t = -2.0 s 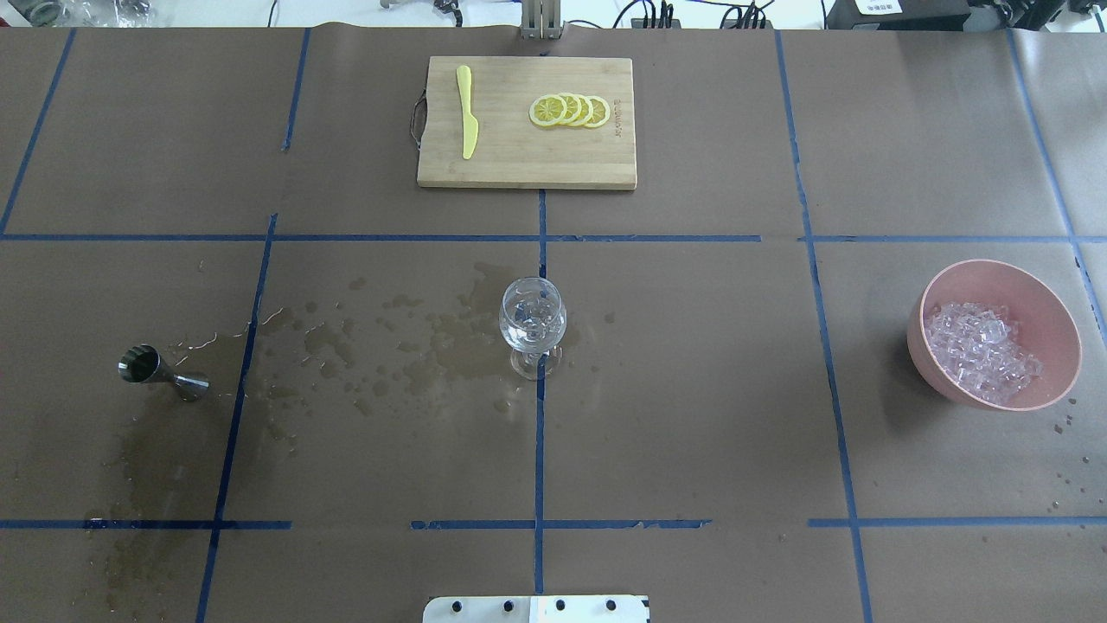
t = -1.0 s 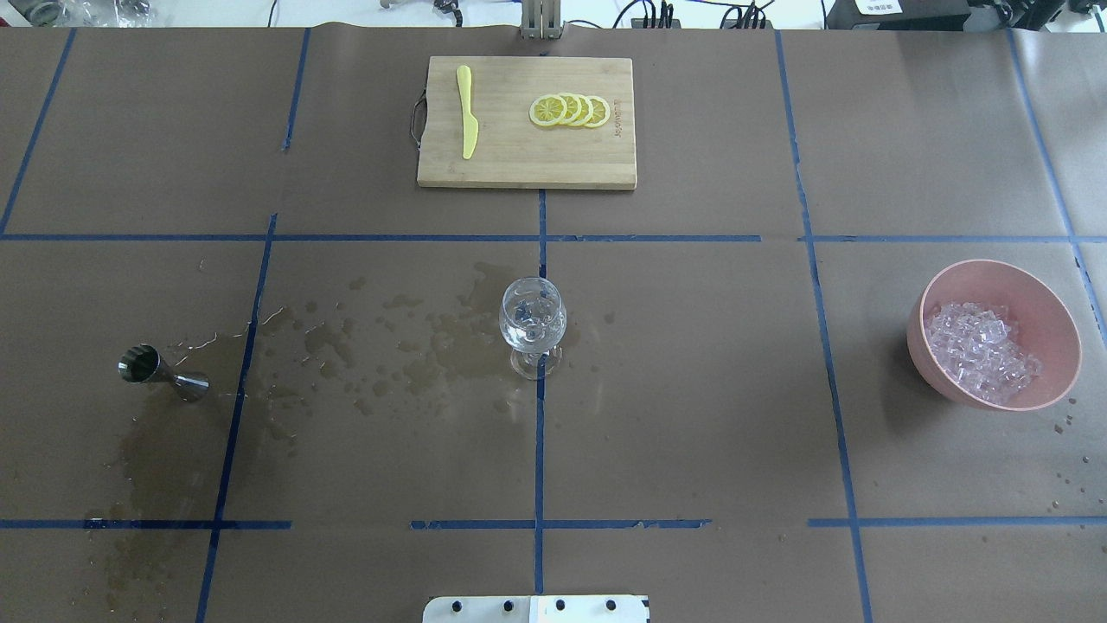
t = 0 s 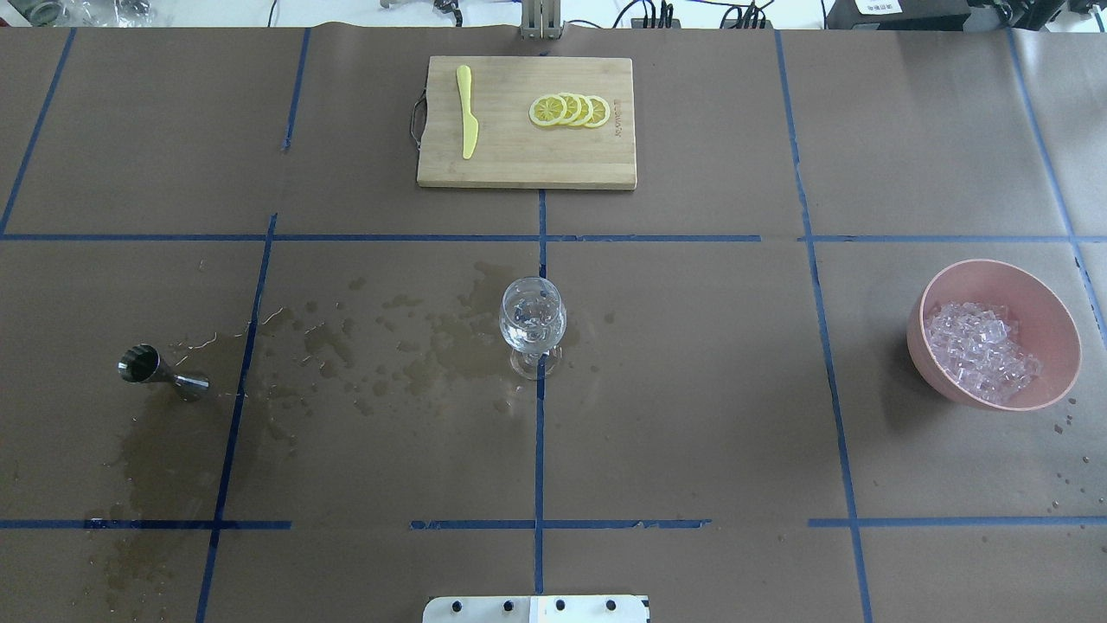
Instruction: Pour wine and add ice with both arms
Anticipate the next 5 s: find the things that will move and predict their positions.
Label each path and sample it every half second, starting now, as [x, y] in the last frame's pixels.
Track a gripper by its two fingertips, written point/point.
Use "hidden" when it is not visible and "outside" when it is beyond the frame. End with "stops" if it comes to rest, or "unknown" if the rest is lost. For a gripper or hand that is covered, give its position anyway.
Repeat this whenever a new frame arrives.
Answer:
robot's left gripper: outside outside [35, 279]/[93, 297] [52, 318]/[113, 333] [74, 348]/[141, 364] [77, 363]/[145, 378] [106, 367]/[172, 381] [124, 368]/[191, 381] [137, 371]/[198, 382] [151, 368]/[193, 376] [150, 368]/[190, 375]

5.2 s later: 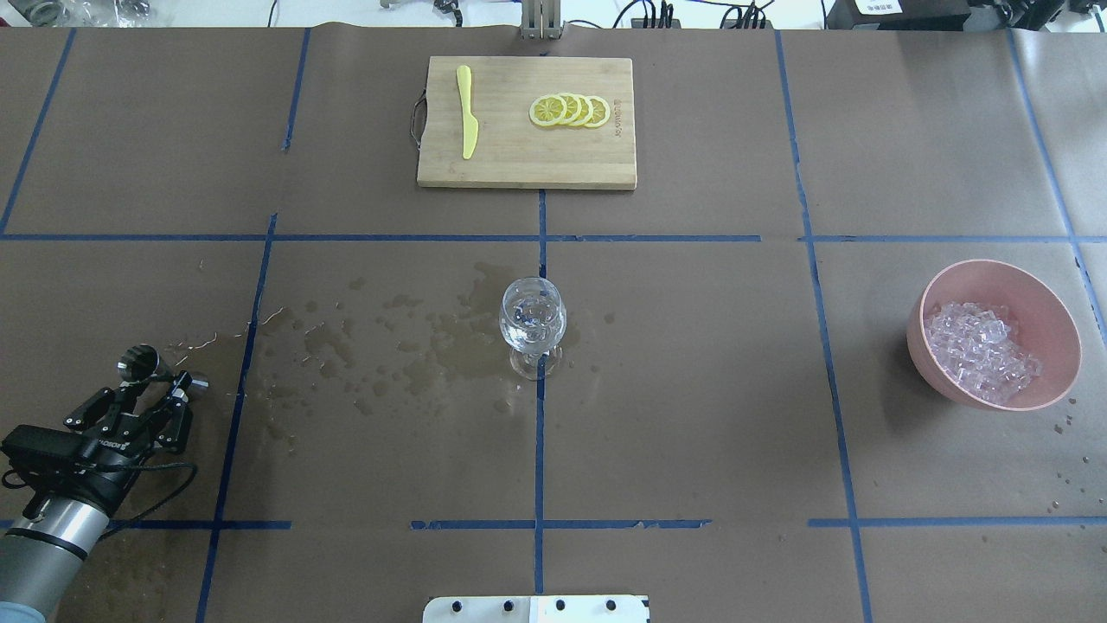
steel jigger: [163, 372] [159, 370] [159, 365] [225, 330] [337, 309] [402, 297] [435, 290] [456, 281] [473, 273] stops
robot's left gripper: [150, 368]/[189, 375] [164, 367]/[180, 370] [166, 357]/[181, 360] [228, 325]/[244, 329] [339, 303]/[356, 308] [399, 292]/[416, 299] [429, 283]/[447, 291] [447, 270]/[463, 279] [456, 262]/[470, 271] [466, 258]/[475, 269] [465, 251]/[470, 263]

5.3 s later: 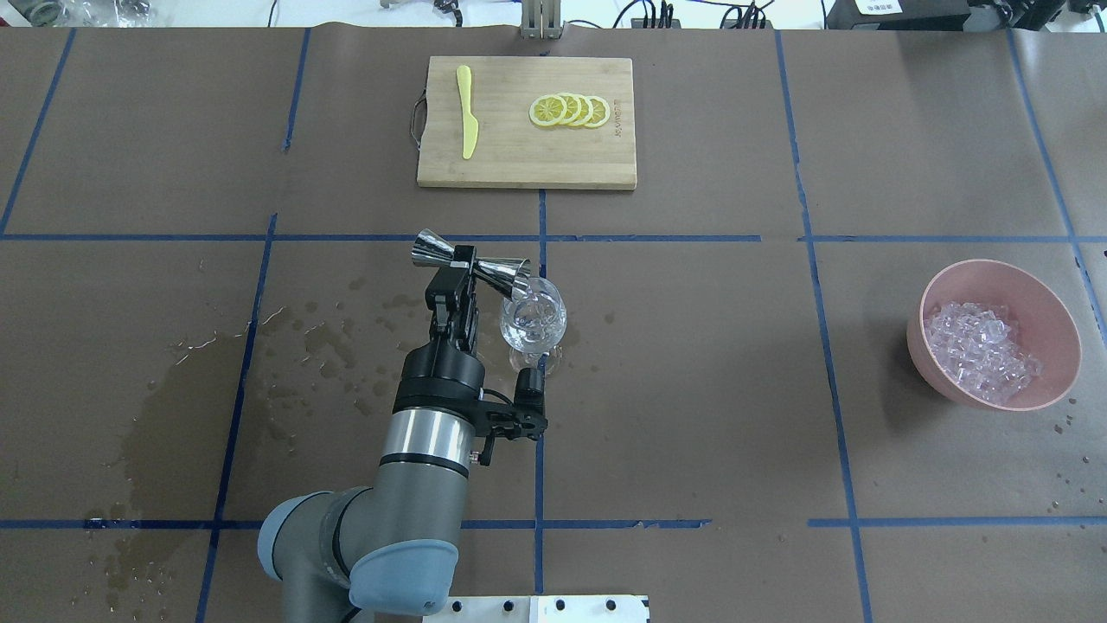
steel jigger: [472, 263] [472, 264] [447, 269] [324, 277] [245, 284] [205, 291] [201, 289] [197, 287] [203, 287] [212, 293] [205, 304]
robot's left gripper: [466, 247]/[469, 259] [469, 247]/[469, 258] [440, 250]/[443, 261] [325, 255]/[335, 266] [207, 264]/[222, 274] [195, 270]/[209, 280] [181, 270]/[196, 279] [179, 268]/[197, 277] [203, 269]/[223, 278] [224, 272]/[243, 281] [246, 279]/[264, 289]

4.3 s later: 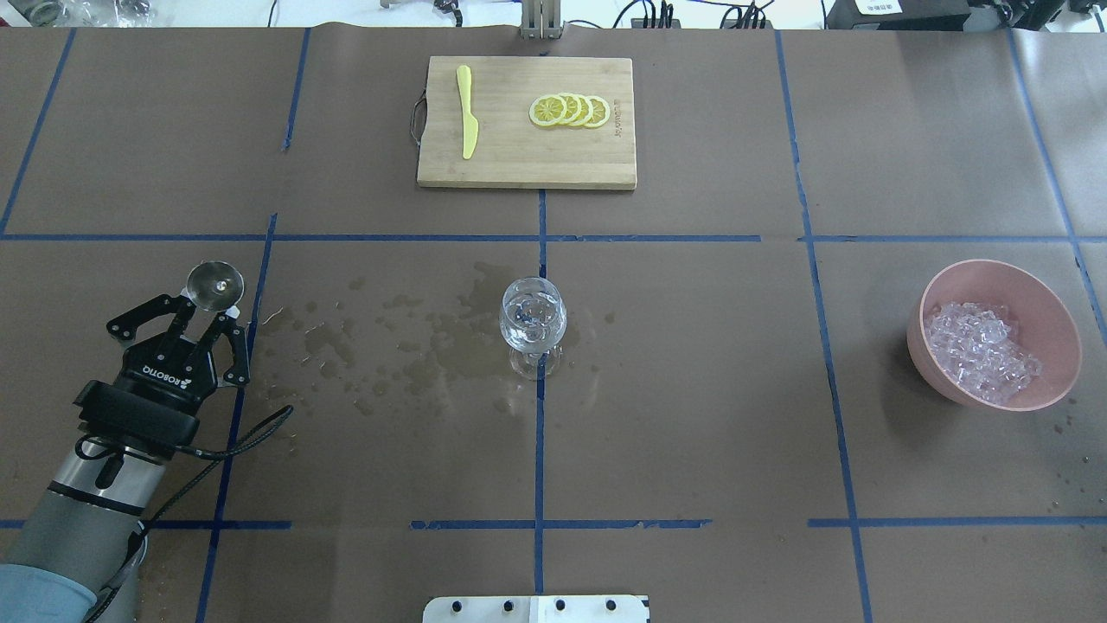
steel jigger: [215, 289] [207, 300] [200, 311] [185, 325] [150, 344] [129, 355] [118, 366] [118, 378] [136, 392] [143, 398] [145, 404]
robot's left gripper: [217, 271]/[236, 280] [239, 276]/[257, 285] [251, 287]/[268, 296] [196, 315]/[212, 326] [162, 333]/[177, 344] [134, 349]/[148, 358] [132, 366]/[145, 375] [133, 377]/[146, 385] [149, 391]/[160, 398] [157, 395]/[169, 402] [156, 394]/[174, 404]

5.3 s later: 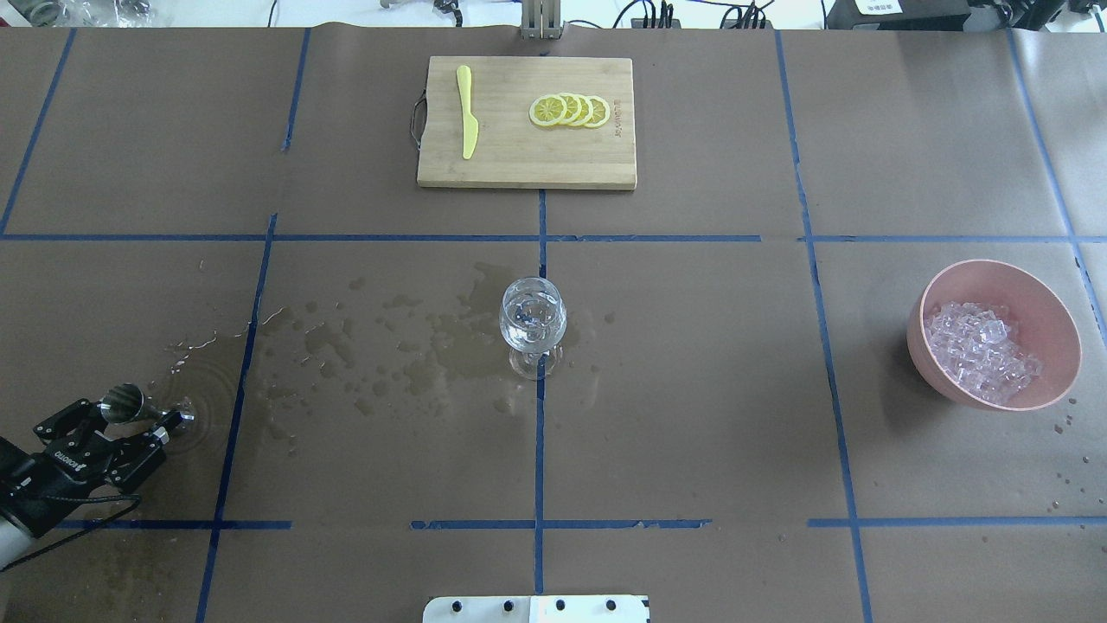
clear ice cube: [991, 332] [991, 332] [991, 332] [991, 332] [991, 332] [991, 332] [987, 330] [955, 311] [851, 296] [708, 286] [592, 292]
robot's left gripper: [140, 391]/[178, 413] [106, 410]/[153, 446] outside/[41, 465] outside outside outside outside outside outside outside outside
robot's right gripper: outside outside [1073, 266]/outside [996, 308]/[1054, 306] [963, 329]/[1014, 328] [973, 334]/[1012, 334] [978, 332]/[992, 332] [942, 308]/[957, 308] [834, 288]/[848, 291] [699, 281]/[715, 285] [573, 287]/[591, 293]

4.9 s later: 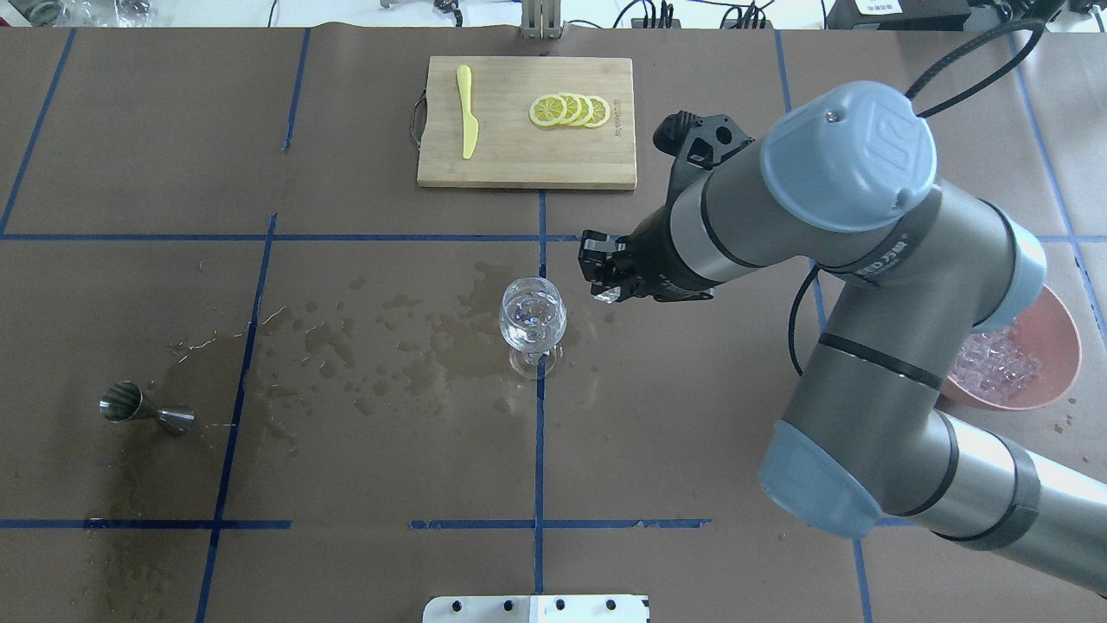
clear ice cube: [605, 294] [545, 285] [532, 288] [532, 297] [532, 308] stops
robot's right gripper: [595, 289]/[613, 294] [527, 278]/[546, 284] [517, 283]/[535, 289] [509, 280]/[553, 294] [644, 249]/[717, 270] [895, 210]/[966, 211] [1072, 223]/outside outside outside outside outside

